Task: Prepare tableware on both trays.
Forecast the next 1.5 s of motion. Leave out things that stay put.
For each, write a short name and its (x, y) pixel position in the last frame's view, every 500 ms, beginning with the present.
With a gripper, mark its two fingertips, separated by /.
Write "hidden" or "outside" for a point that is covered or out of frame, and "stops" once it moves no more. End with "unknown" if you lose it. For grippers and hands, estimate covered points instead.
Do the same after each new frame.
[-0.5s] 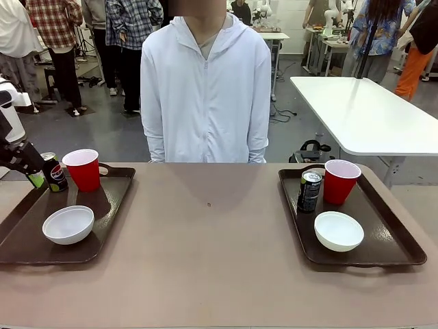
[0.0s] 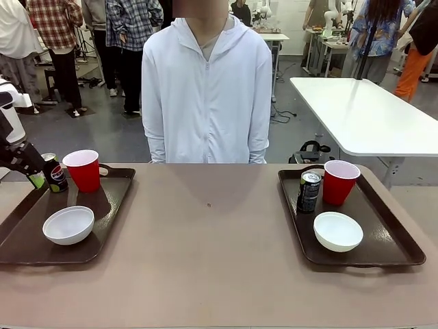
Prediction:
robot's left gripper: (37, 186)/outside (33, 175)/(6, 184) outside outside

